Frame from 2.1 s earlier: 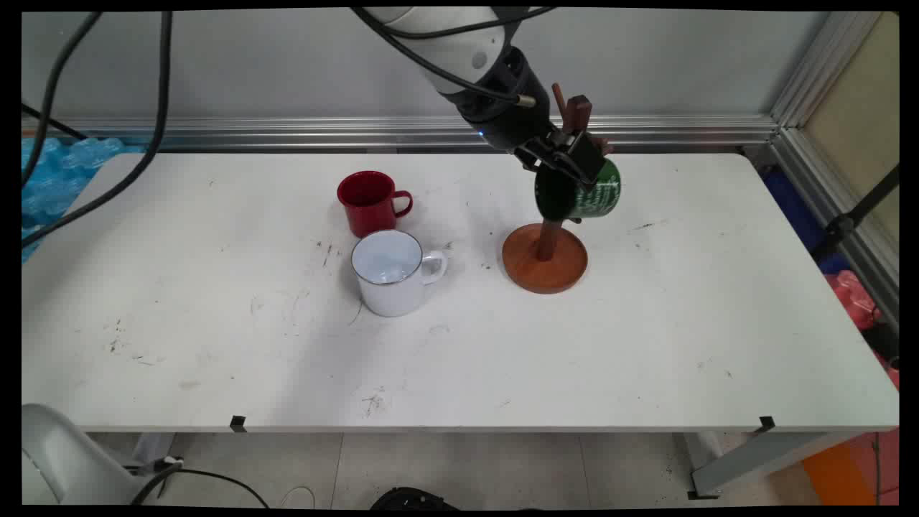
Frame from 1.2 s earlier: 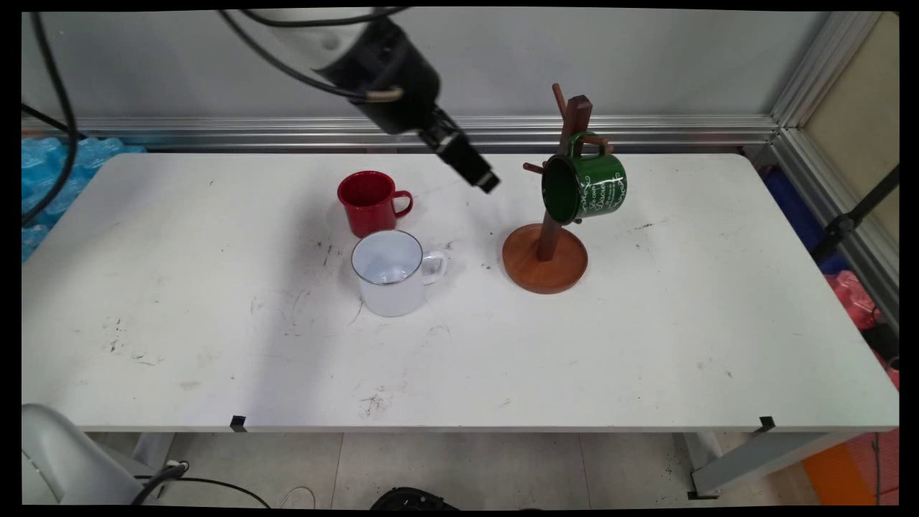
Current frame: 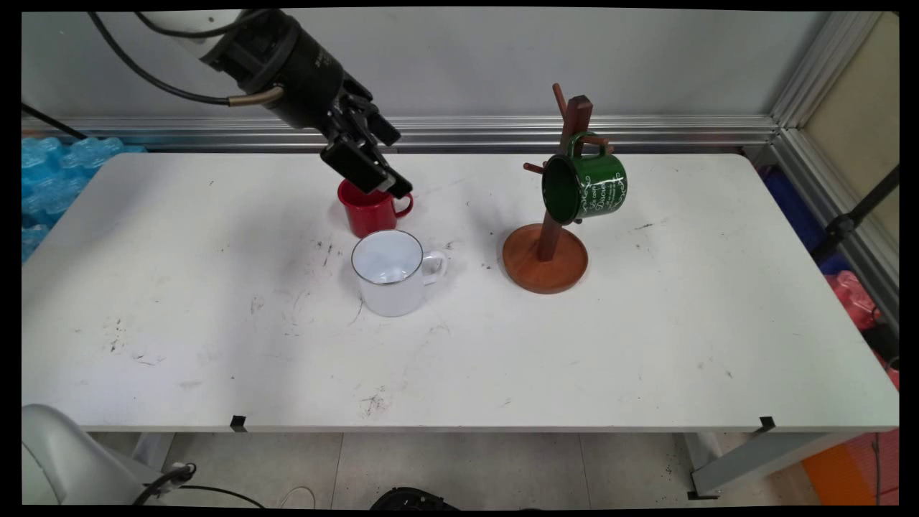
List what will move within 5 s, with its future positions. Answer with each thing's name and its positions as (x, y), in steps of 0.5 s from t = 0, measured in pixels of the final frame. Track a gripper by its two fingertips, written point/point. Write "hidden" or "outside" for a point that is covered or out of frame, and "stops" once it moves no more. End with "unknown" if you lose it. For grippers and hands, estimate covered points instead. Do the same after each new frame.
green mug: (584, 185) (584, 185) (584, 185) (584, 185) (584, 185) (584, 185) (594, 184) (608, 182) (607, 183) (600, 184) (593, 185)
robot gripper: (406, 191)/(395, 138) (472, 189)/(456, 154) (538, 187)/(518, 170) (595, 187)/(570, 183) (618, 198)/(586, 188) (631, 205)/(594, 191) (629, 201)/(600, 193) (618, 192)/(605, 194) (611, 190)/(601, 194) (607, 191)/(597, 193) (602, 192)/(592, 193)

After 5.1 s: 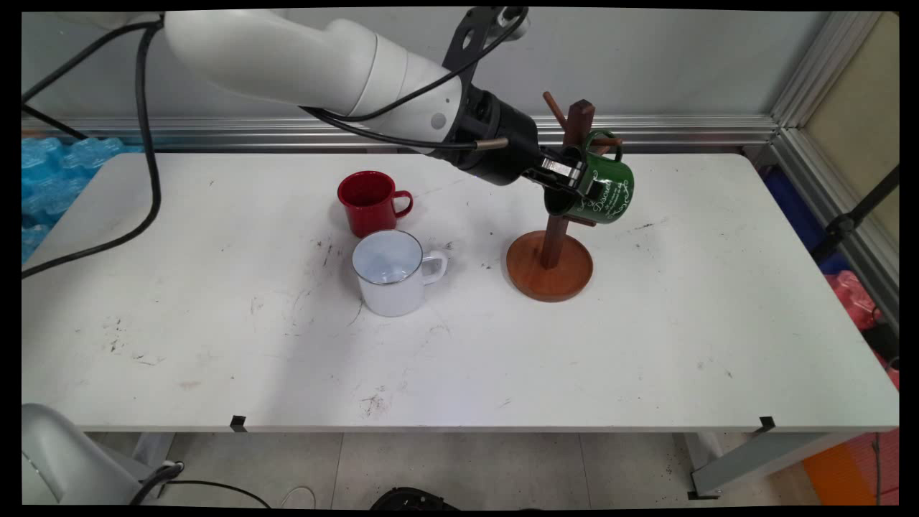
green mug: (592, 185) (597, 187) (619, 195) (595, 220) (539, 244) (466, 268) (393, 292) (366, 308) (356, 321) stops
robot gripper: (602, 192)/(592, 192) (606, 193)/(596, 194) (627, 203)/(617, 203) (602, 228)/(593, 225) (541, 257)/(534, 250) (462, 286)/(460, 276) (383, 315)/(385, 302) (356, 336)/(359, 321) (347, 354)/(351, 338) (350, 368)/(354, 334) (354, 382)/(358, 326)

